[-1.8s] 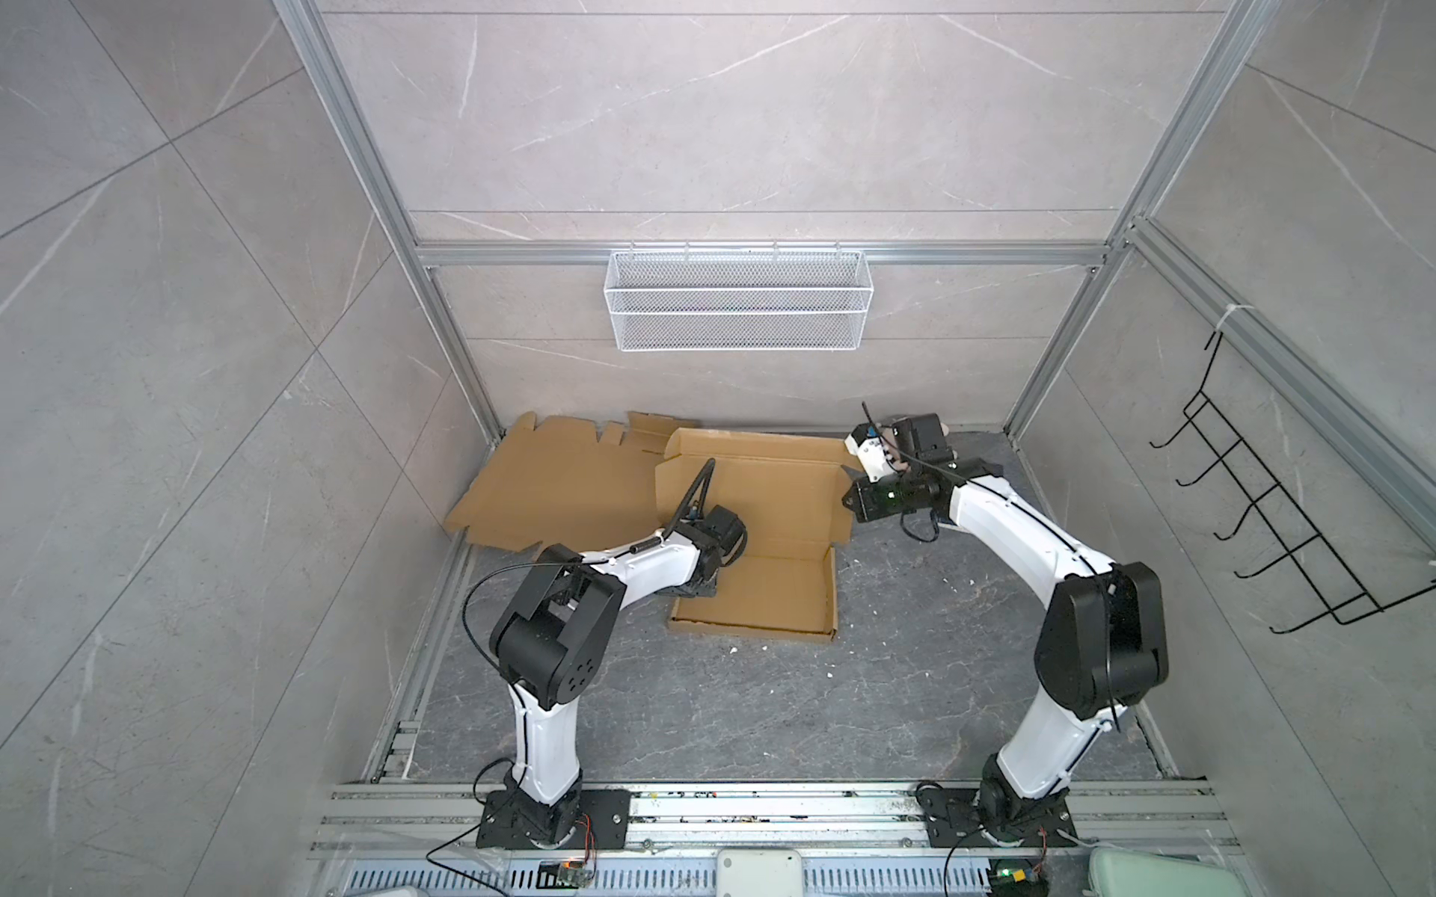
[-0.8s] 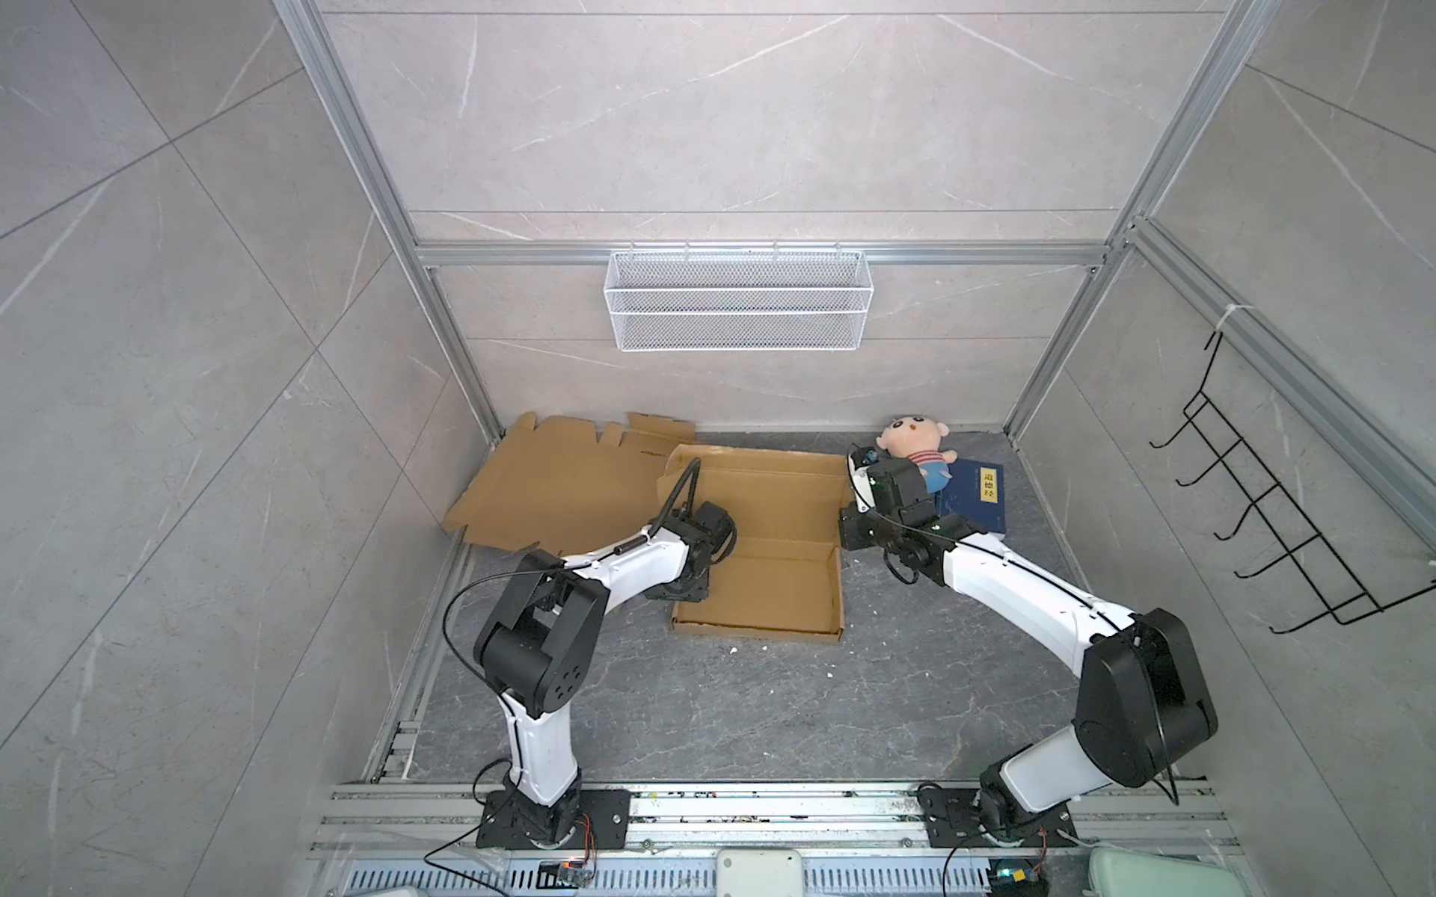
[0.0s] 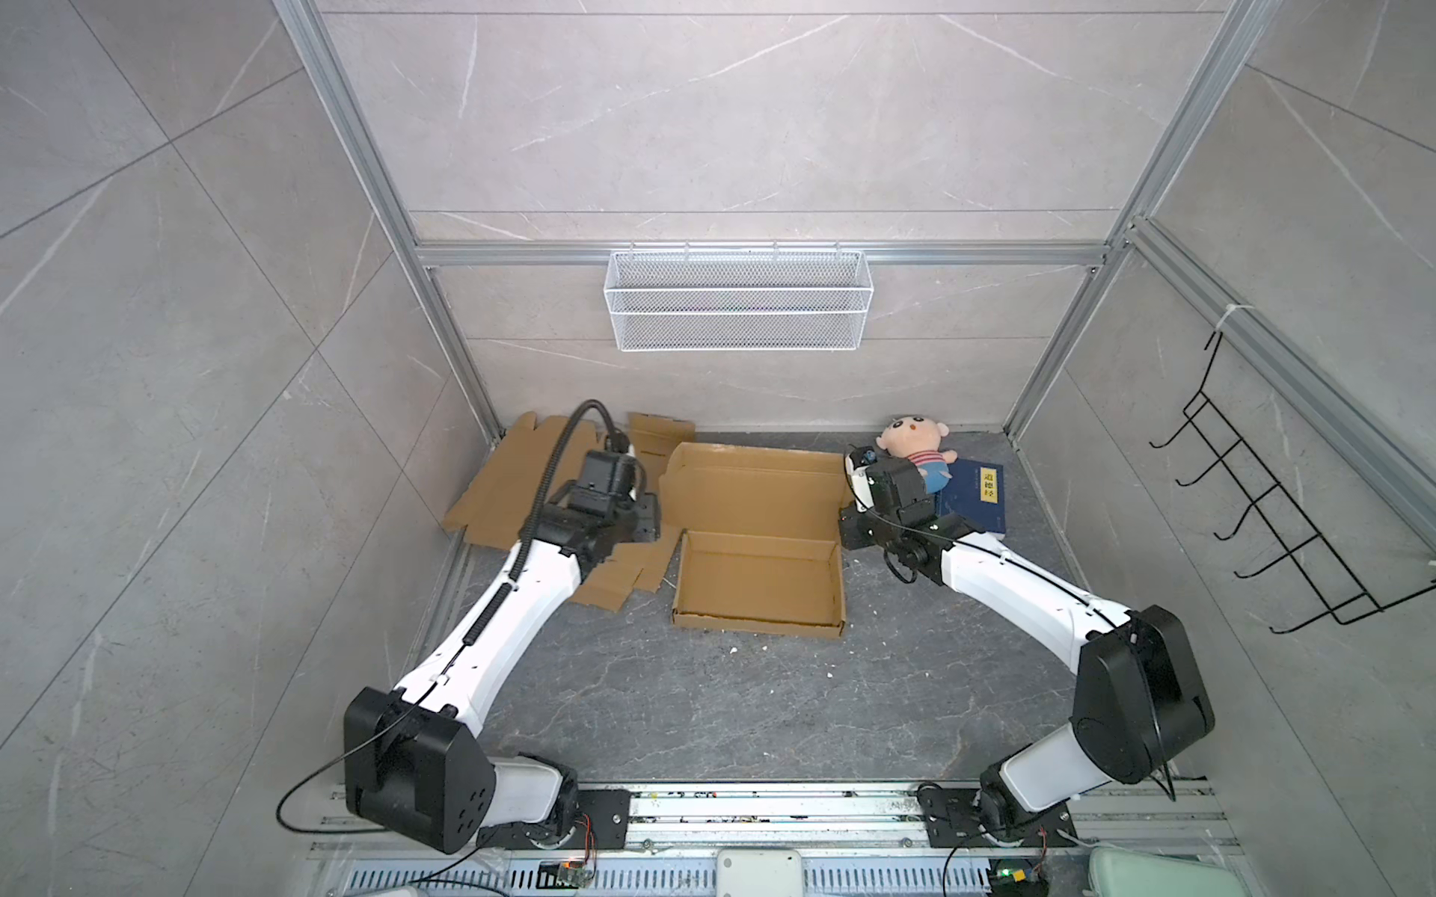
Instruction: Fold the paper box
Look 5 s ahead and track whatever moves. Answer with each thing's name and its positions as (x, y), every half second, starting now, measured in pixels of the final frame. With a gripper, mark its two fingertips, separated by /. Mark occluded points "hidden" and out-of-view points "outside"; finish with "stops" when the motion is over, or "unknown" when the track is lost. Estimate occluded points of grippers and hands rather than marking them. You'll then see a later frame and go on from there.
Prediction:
brown cardboard box: (758, 536) (758, 536) (758, 536) (758, 535) (757, 532) (756, 530) (757, 529) (764, 532) (774, 539) (780, 548) (786, 557)
robot's left gripper: (619, 514)/(654, 512) (652, 511)/(678, 510) (671, 502)/(680, 504) (632, 489)/(654, 490) (656, 491)/(670, 491) (675, 489)/(678, 489) (682, 495)/(682, 495) (686, 501)/(686, 501) (703, 511)/(703, 511) (708, 537)/(708, 537) (706, 551)/(706, 551)
robot's right gripper: (848, 513)/(850, 513) (847, 513)/(850, 513) (846, 512)/(848, 512) (846, 512)/(848, 512) (845, 512)/(848, 512) (842, 513)/(844, 512) (845, 519)/(847, 519) (850, 518)/(853, 518) (860, 522)/(862, 522) (861, 539)/(863, 540) (854, 547)/(873, 549)

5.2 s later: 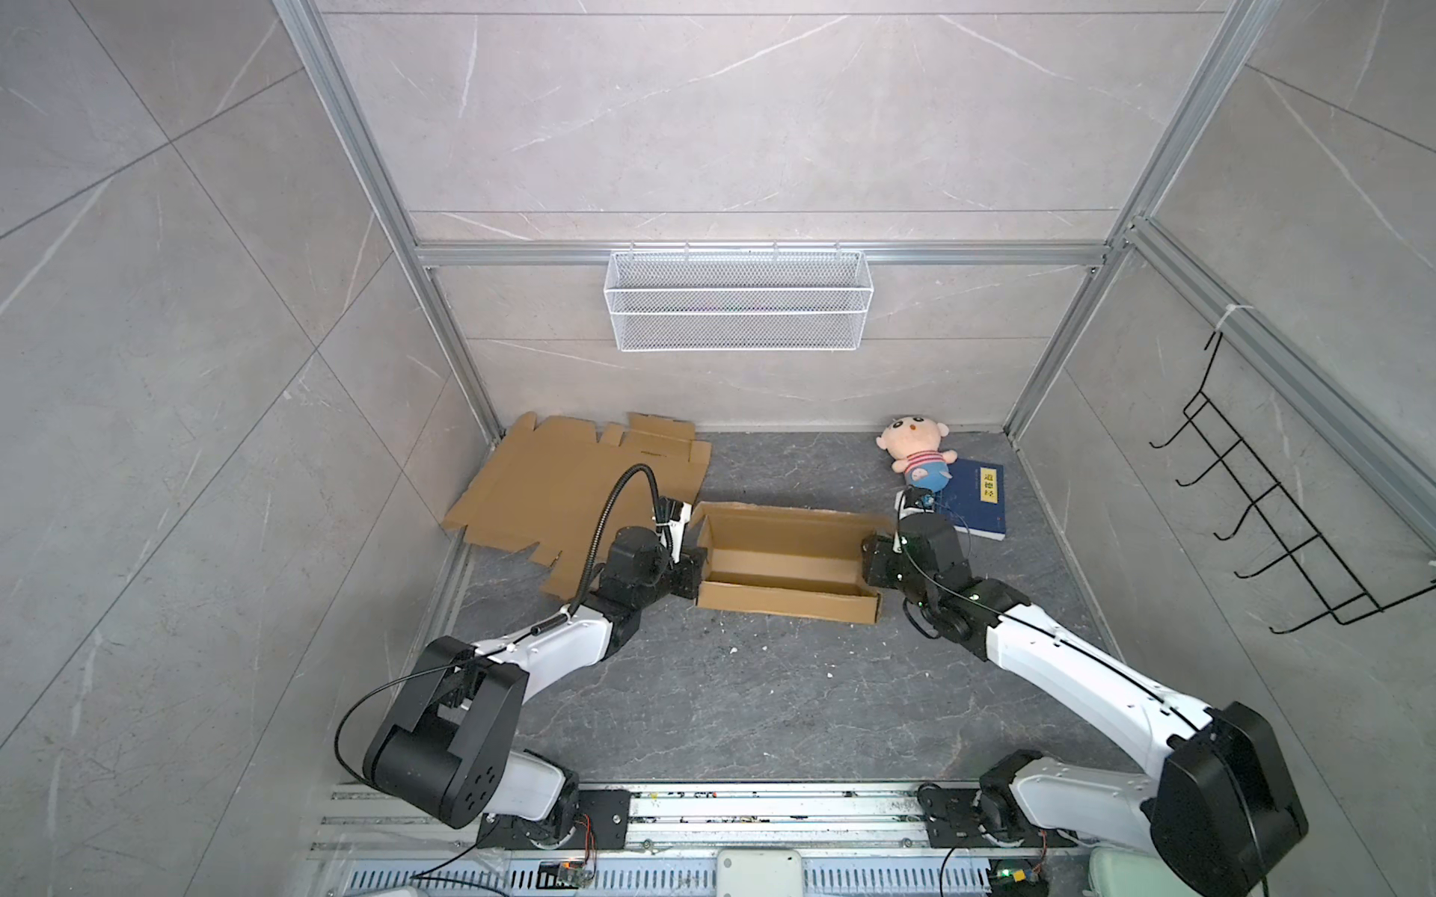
brown cardboard box: (790, 561) (788, 565) (789, 577) (791, 589) (793, 593) (794, 593) (794, 595) (794, 597) (788, 598) stops
robot's left gripper: (706, 554)/(706, 554) (706, 558)/(706, 558) (705, 559)/(705, 559) (684, 568)/(692, 570) (636, 550)/(657, 550) (685, 515)/(709, 508) (702, 544)/(731, 539) (701, 574)/(729, 569) (695, 603)/(721, 596) (694, 555)/(723, 549) (703, 593)/(732, 586)
robot's right gripper: (862, 544)/(890, 547) (858, 521)/(901, 499) (799, 537)/(815, 510) (799, 559)/(801, 554) (796, 604)/(799, 595) (788, 629)/(810, 589) (863, 581)/(910, 581) (858, 617)/(897, 633) (842, 587)/(874, 597) (850, 593)/(885, 605) (834, 568)/(860, 579)

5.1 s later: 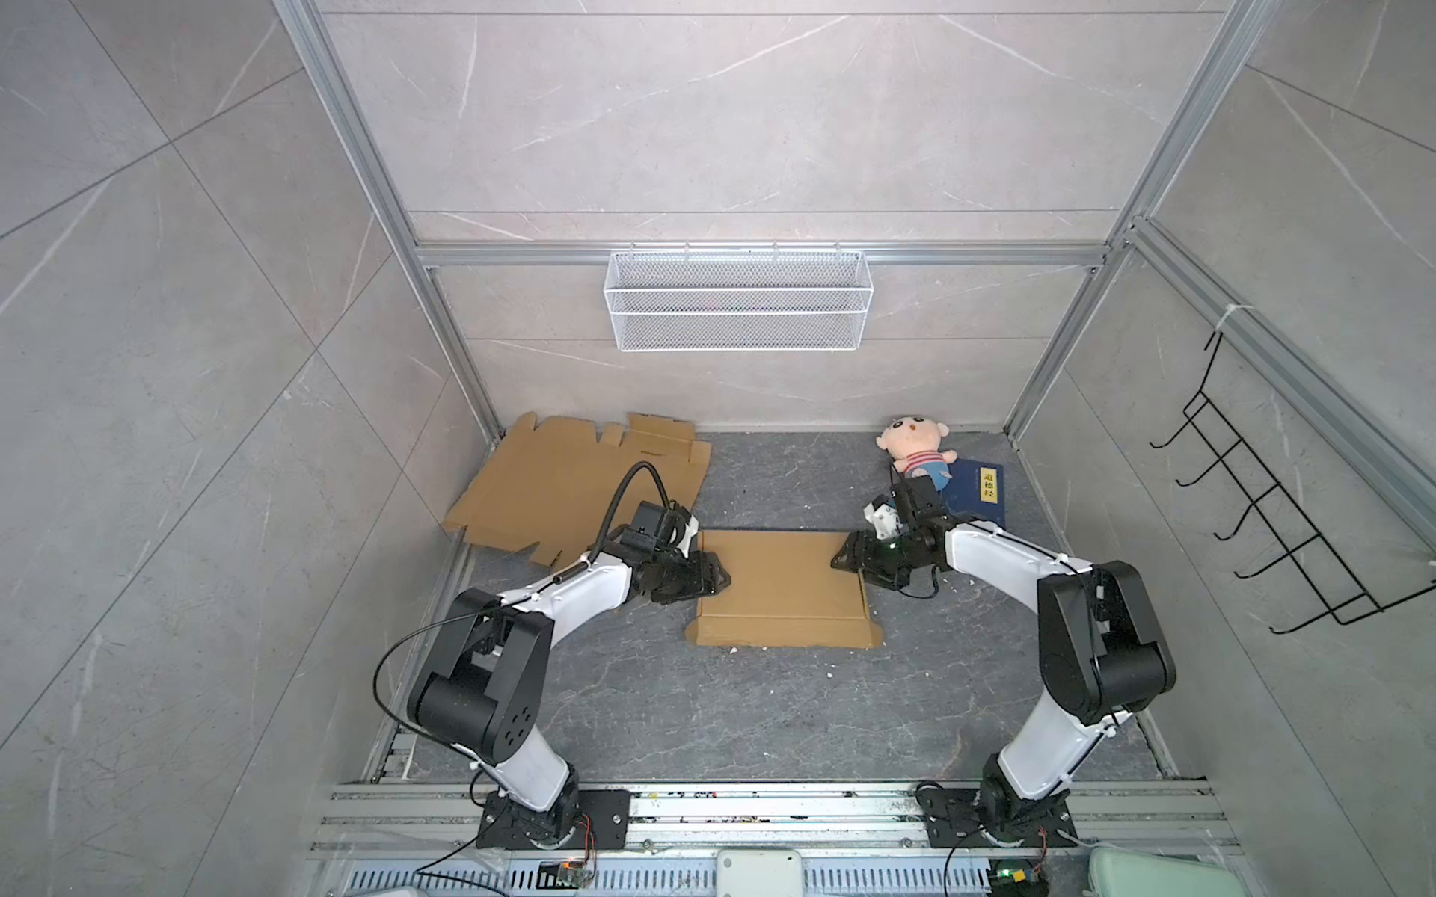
brown cardboard box: (783, 590) (779, 590) (779, 590) (779, 590) (779, 590) (777, 580) (775, 568) stops
robot's left gripper: (699, 589)/(729, 582) (631, 547)/(680, 533) (676, 563)/(708, 551) (687, 583)/(712, 575) (688, 583)/(720, 568) (699, 572)/(706, 568) (694, 568)/(698, 565) (684, 567)/(699, 556) (732, 550)/(763, 587) (739, 570)/(749, 621) (731, 562)/(735, 604)
robot's right gripper: (832, 565)/(859, 576) (856, 572)/(886, 583) (851, 593)/(877, 602) (851, 598)/(877, 606) (837, 605)/(875, 618) (841, 582)/(875, 604) (827, 579)/(853, 604) (818, 563)/(828, 582) (828, 566)/(833, 590) stops

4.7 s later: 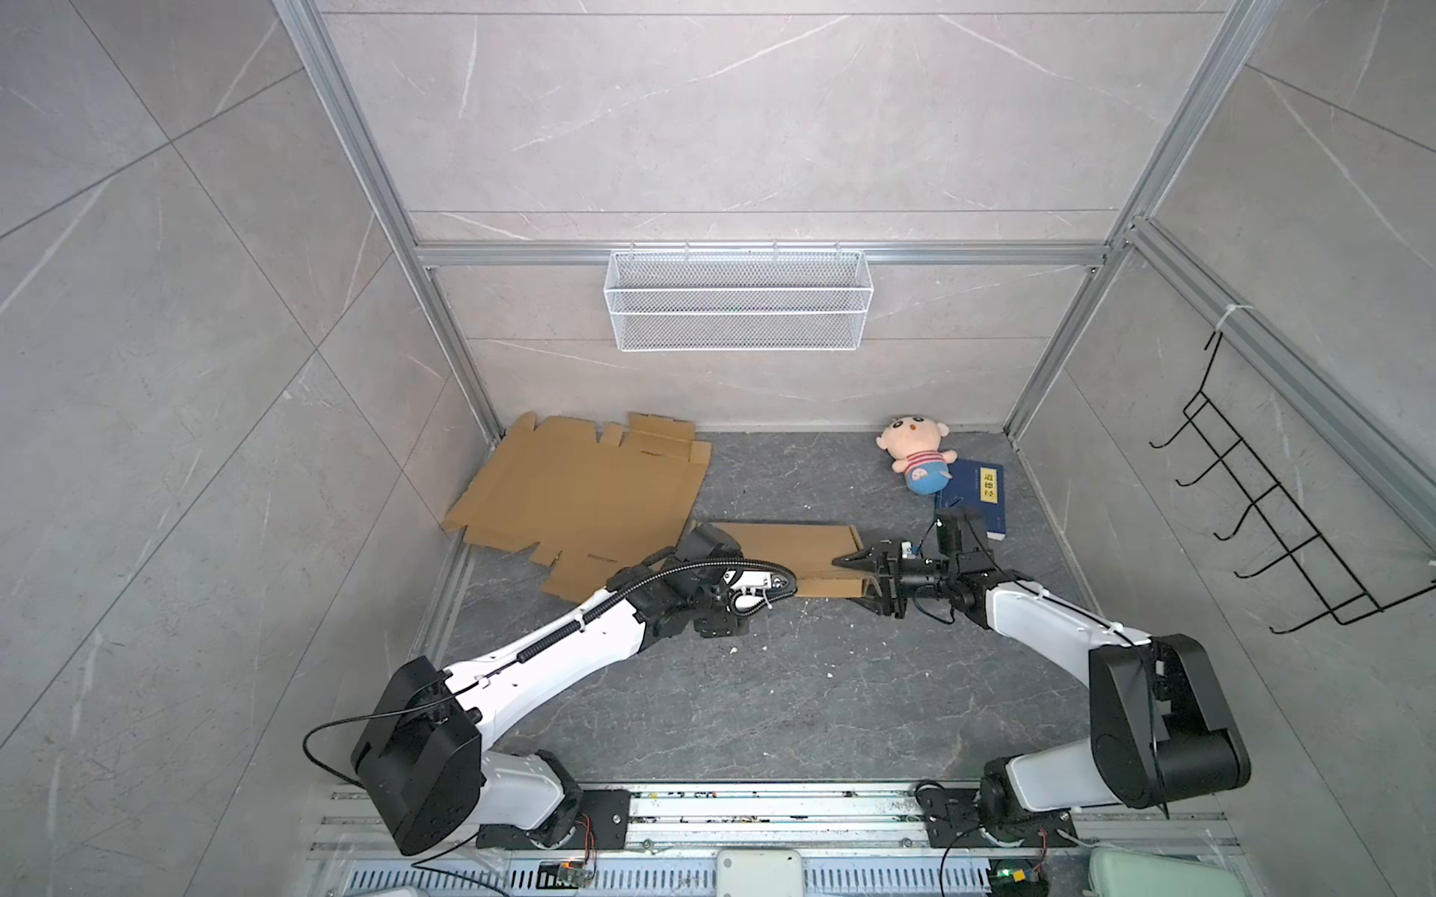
robot's left gripper: (736, 563)/(743, 612) (730, 560)/(734, 600) (728, 561)/(730, 593) (721, 557)/(724, 583) (726, 572)/(731, 596) (736, 570)/(740, 593) stops
robot's right gripper: (833, 564)/(837, 591) (831, 573)/(835, 601) (829, 566)/(834, 603) (855, 548)/(858, 599) (891, 548)/(908, 569) (850, 560)/(877, 567) (849, 553)/(877, 557) (871, 542)/(898, 535) (869, 543)/(877, 541) (865, 542)/(867, 542) (860, 537)/(862, 537)

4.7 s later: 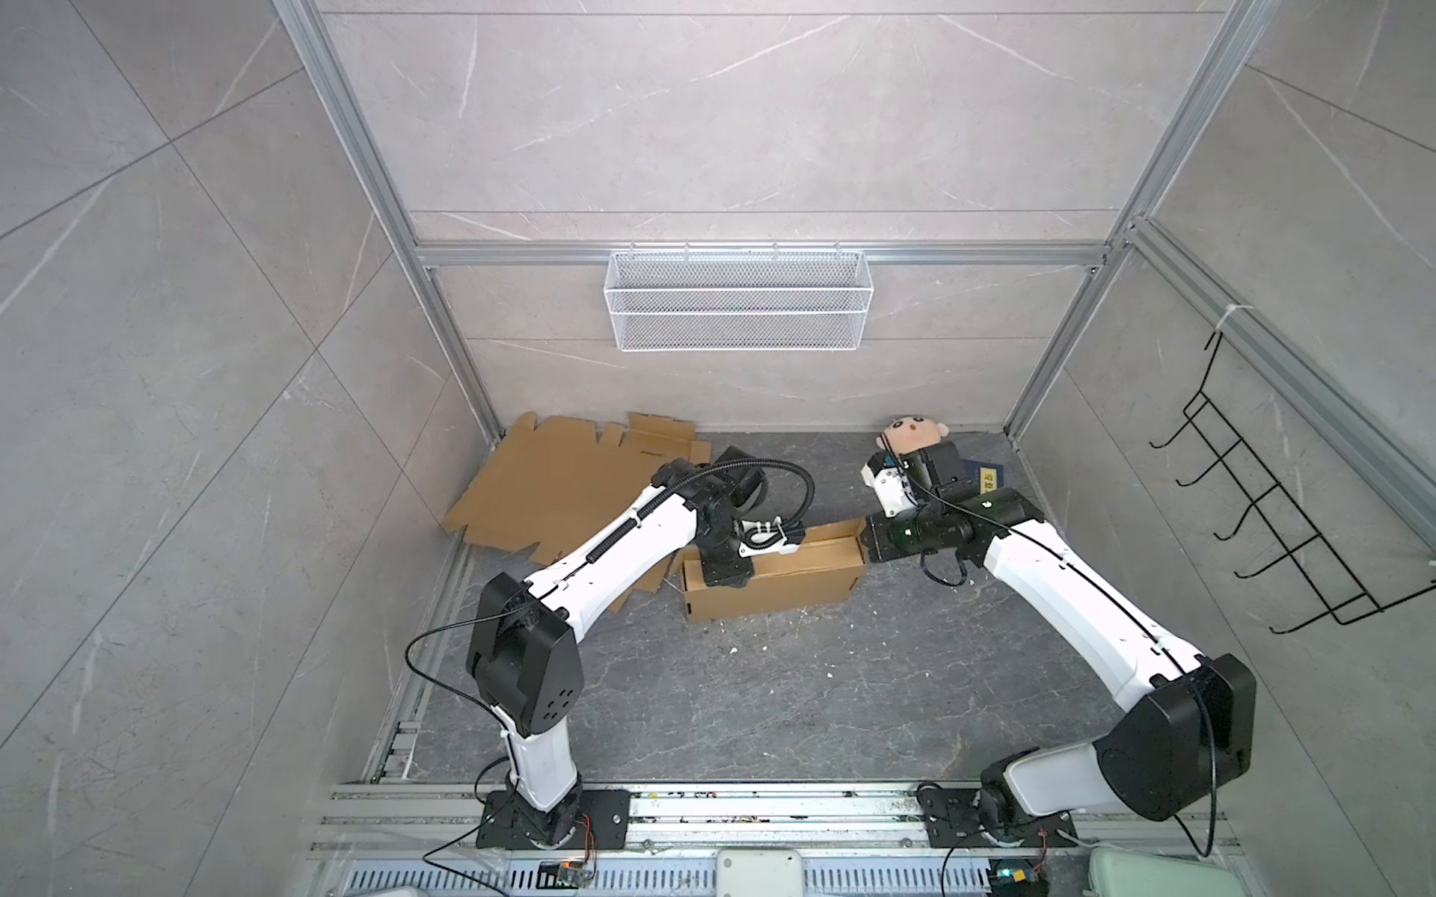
robot's left gripper: (738, 567)/(742, 587) (733, 553)/(740, 582) (743, 527)/(756, 565) (634, 497)/(664, 504) (656, 541)/(678, 540) (675, 546)/(681, 546) stops
robot's right gripper: (862, 540)/(864, 539) (860, 537)/(862, 536) (860, 536)/(862, 535) (860, 535)/(862, 535) (860, 535)/(862, 535) (859, 535)/(861, 535) (857, 534)/(859, 534) (855, 534)/(858, 534) (852, 525)/(882, 519) (798, 547)/(819, 496) (776, 554)/(784, 499)

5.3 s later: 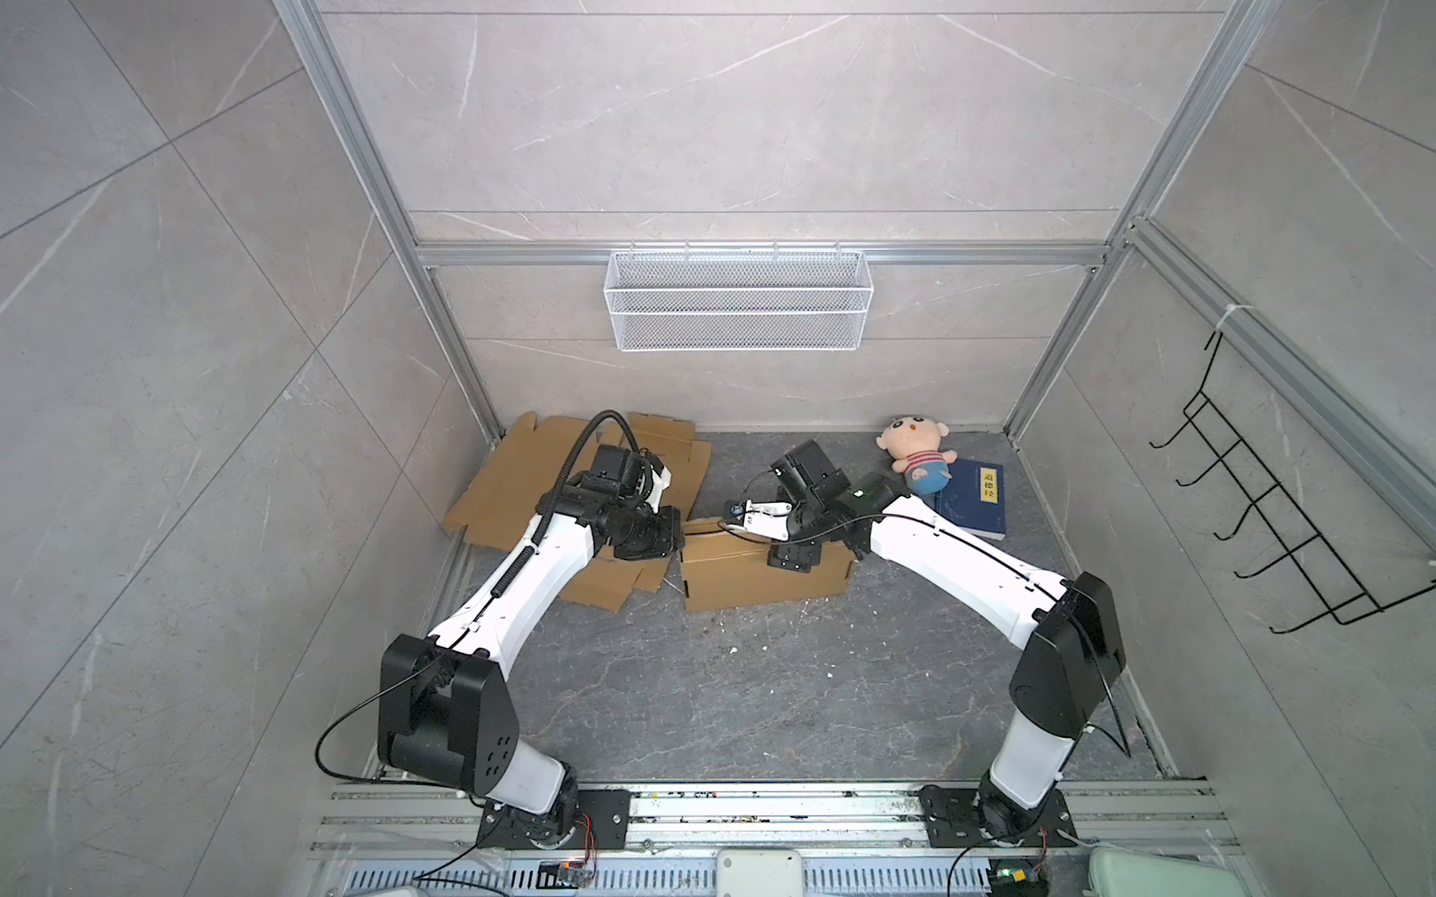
brown cardboard box: (767, 561) (767, 563) (767, 563) (768, 563) (770, 563) (777, 569) (794, 599) (785, 617) (805, 612) (852, 603) (921, 591)
robot's left gripper: (682, 545)/(684, 545) (673, 548)/(695, 543) (673, 528)/(694, 513) (680, 554)/(694, 545) (681, 550)/(693, 542) (692, 556)/(705, 550) (703, 623)/(728, 614) (707, 561)/(739, 558) (722, 565)/(752, 560) (789, 602)/(819, 594) (875, 598)/(903, 586)
robot's right gripper: (773, 558)/(779, 512) (774, 551)/(779, 520) (774, 555)/(780, 524) (775, 547)/(795, 511) (848, 523)/(872, 526) (857, 539)/(874, 542) (878, 597)/(910, 605) (851, 643)/(882, 661) (822, 611)/(849, 638) (873, 561)/(896, 587) (941, 550)/(965, 579)

